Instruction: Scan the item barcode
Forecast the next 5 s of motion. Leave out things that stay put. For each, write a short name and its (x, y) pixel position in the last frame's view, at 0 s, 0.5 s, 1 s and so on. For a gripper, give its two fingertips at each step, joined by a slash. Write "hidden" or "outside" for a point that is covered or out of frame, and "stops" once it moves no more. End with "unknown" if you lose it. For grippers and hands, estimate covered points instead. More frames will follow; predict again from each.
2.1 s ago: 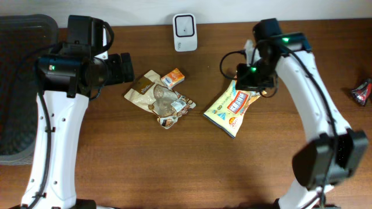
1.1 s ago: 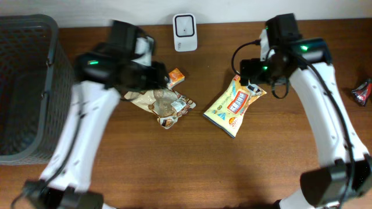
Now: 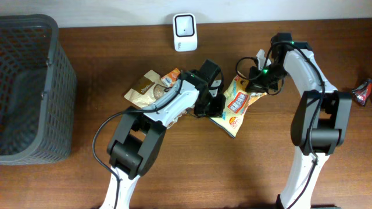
yellow wet wipes pack: (234, 105) (241, 109) (243, 111) (244, 111) (234, 106) (228, 104) (230, 105) (233, 106) (234, 106) (234, 106) (231, 103)
robot's left gripper: (222, 116)/(222, 116) (205, 113)/(205, 113) (214, 107)/(214, 107) (226, 127)/(226, 127) (201, 111)/(201, 111) (212, 91)/(212, 91) (216, 100)/(216, 100) (188, 99)/(188, 99) (182, 89)/(208, 86) (201, 101)/(217, 99) (217, 104)/(217, 104)
robot's right gripper: (248, 91)/(248, 91) (256, 109)/(256, 109) (258, 110)/(258, 110) (267, 113)/(267, 113) (264, 112)/(264, 112) (260, 102)/(261, 102) (241, 105)/(242, 105) (260, 118)/(261, 118) (254, 94)/(281, 101) (272, 93)/(298, 102) (264, 106)/(283, 113)

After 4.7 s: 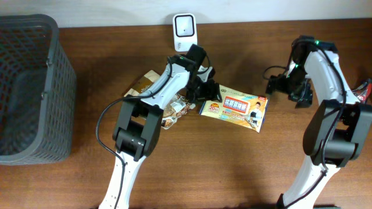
yellow wet wipes pack: (234, 106) (228, 101) (193, 79) (151, 56) (150, 58) (170, 75) (195, 93) (205, 99) stops
robot's left gripper: (207, 103)/(222, 101) (216, 104)/(216, 104) (176, 71)/(176, 71) (117, 56)/(117, 56) (133, 79)/(133, 79) (163, 81)/(163, 81) (187, 88)/(202, 89) (165, 69)/(167, 69) (153, 88)/(163, 88) (129, 86)/(153, 84) (137, 85)/(145, 84)
robot's right gripper: (269, 98)/(295, 107) (262, 107)/(279, 115) (258, 104)/(282, 115) (259, 93)/(281, 103) (259, 93)/(281, 103) (259, 93)/(281, 103) (259, 93)/(281, 103) (259, 93)/(281, 103) (259, 91)/(281, 101) (242, 86)/(252, 95) (208, 102)/(208, 102)

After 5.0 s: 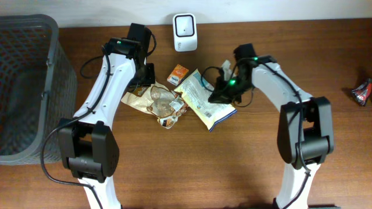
yellow wet wipes pack: (205, 99) (212, 98) (218, 96) (218, 97) (219, 97) (219, 97) (219, 97) (219, 97) (219, 97) (216, 95) (215, 95)
beige and brown snack pouch: (156, 100) (157, 100) (158, 100) (158, 100) (158, 100) (155, 106) (154, 110) (155, 111) (141, 114) (133, 117) (133, 118)
small orange box: (178, 75) (178, 75) (178, 75) (178, 75) (176, 76) hidden hidden (143, 84) hidden hidden hidden
robot's left gripper: (137, 85)/(145, 84) (138, 86)/(145, 85) (143, 83)/(147, 82) (175, 78)/(175, 78) (187, 71)/(187, 71) (166, 77)/(166, 77) (150, 84)/(150, 84) (183, 101)/(183, 101) (167, 101)/(167, 101) (169, 91)/(169, 91) (183, 86)/(183, 86)
robot's right gripper: (209, 101)/(210, 101) (211, 118)/(211, 118) (239, 106)/(239, 106) (219, 105)/(227, 107) (219, 105)/(226, 107) (219, 106)/(226, 108) (219, 106)/(226, 108) (219, 106)/(226, 108) (219, 106)/(226, 108) (208, 104)/(215, 106) (218, 96)/(221, 97)

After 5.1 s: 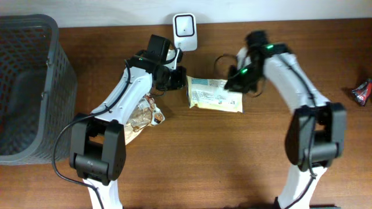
yellow wet wipes pack: (215, 95) (216, 95) (210, 91) (207, 90) (206, 89) (206, 90) (206, 90) (205, 91) (202, 89) stops
robot's left gripper: (186, 83)/(186, 83) (207, 89)/(207, 89) (186, 92)/(186, 92) (181, 90)/(181, 90) (183, 95)/(183, 95) (173, 92)/(173, 92) (168, 90)/(168, 90) (169, 89)/(169, 89) (172, 85)/(172, 85) (185, 74)/(185, 74) (184, 81)/(184, 81)
robot's right gripper: (225, 89)/(228, 90) (242, 83)/(246, 85) (239, 82)/(249, 87) (224, 77)/(231, 79) (221, 82)/(221, 83) (229, 99)/(229, 99) (220, 70)/(220, 70) (222, 89)/(223, 89) (215, 100)/(215, 100) (228, 90)/(228, 90) (220, 90)/(220, 90)

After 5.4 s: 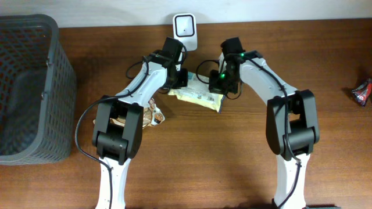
yellow wet wipes pack: (198, 90) (196, 92) (198, 92) (201, 92) (204, 93) (184, 79) (148, 54) (167, 66) (199, 86) (201, 91) (200, 92)
robot's left gripper: (180, 85)/(180, 85) (154, 96)/(154, 96) (143, 78)/(164, 75) (162, 84)/(183, 81) (177, 86)/(192, 84) (185, 89)/(185, 89) (150, 46)/(150, 46) (169, 60)/(169, 60) (209, 91)/(209, 91) (219, 84)/(237, 92) (131, 66)/(155, 60)
robot's right gripper: (212, 91)/(212, 91) (219, 96)/(219, 96) (210, 92)/(231, 96) (220, 89)/(242, 95) (233, 90)/(256, 97) (219, 98)/(241, 103) (234, 85)/(259, 92) (235, 89)/(261, 95) (249, 90)/(274, 99) (258, 84)/(281, 96) (225, 75)/(244, 81)

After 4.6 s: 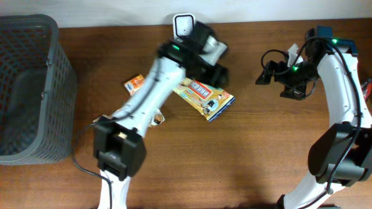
yellow wet wipes pack: (200, 92) (200, 92) (200, 92) (199, 91) (199, 91) (200, 90) (205, 86) (209, 84) (208, 84) (206, 83) (204, 83)
robot's left gripper: (205, 74)/(225, 80) (130, 67)/(154, 60) (125, 69)/(148, 63) (133, 73)/(154, 69) (138, 72)/(163, 68) (137, 72)/(164, 69) (138, 73)/(165, 70) (129, 72)/(157, 68) (119, 79)/(145, 70) (119, 86)/(145, 77) (119, 86)/(145, 77)
robot's right gripper: (256, 82)/(278, 94) (216, 77)/(233, 82) (203, 99)/(211, 101) (214, 92)/(226, 94) (207, 91)/(219, 94) (205, 106)/(217, 109) (215, 101)/(231, 104) (199, 88)/(223, 82) (199, 91)/(217, 77) (204, 86)/(211, 83) (203, 84)/(203, 84)

